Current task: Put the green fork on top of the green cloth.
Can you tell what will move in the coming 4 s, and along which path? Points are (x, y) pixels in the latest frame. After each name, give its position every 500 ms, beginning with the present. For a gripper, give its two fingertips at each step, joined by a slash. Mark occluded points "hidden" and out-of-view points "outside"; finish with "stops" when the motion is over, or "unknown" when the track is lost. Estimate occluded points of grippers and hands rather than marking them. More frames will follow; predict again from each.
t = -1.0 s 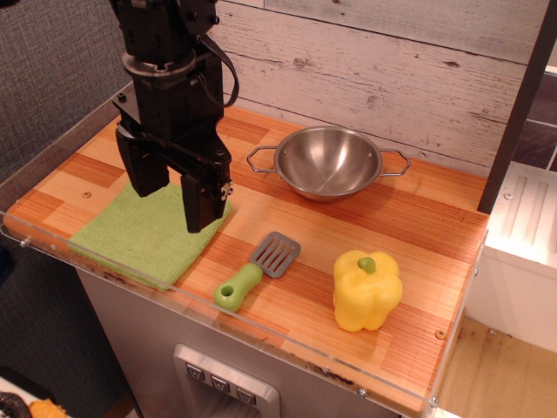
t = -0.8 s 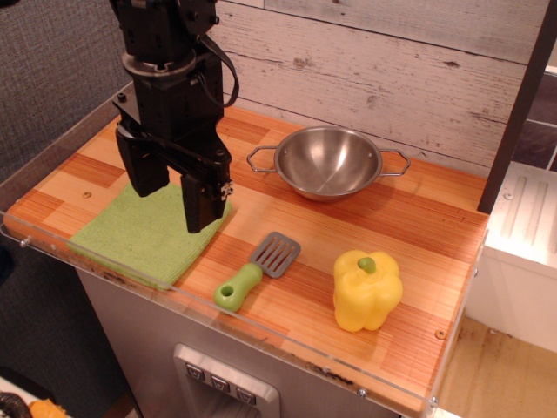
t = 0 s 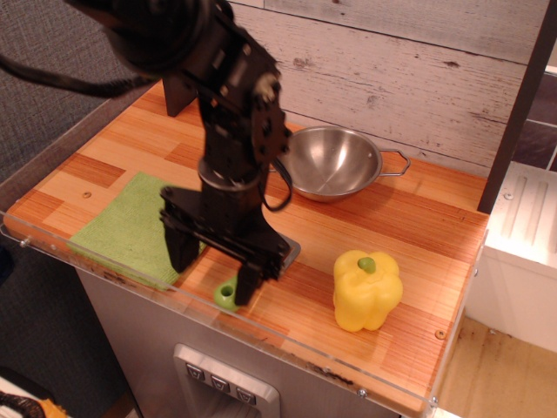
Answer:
green-handled slotted spatula: (258, 271) (253, 264) (233, 232) (159, 196) (125, 221) (138, 217) (144, 225) stops
black robot gripper: (183, 268)/(243, 302) (192, 280)/(237, 307) (176, 259)/(210, 275) (102, 230)/(136, 244) (73, 253)/(106, 265) (88, 245)/(120, 257) (89, 242)/(145, 262) (93, 227)/(149, 254) (97, 212)/(153, 246)

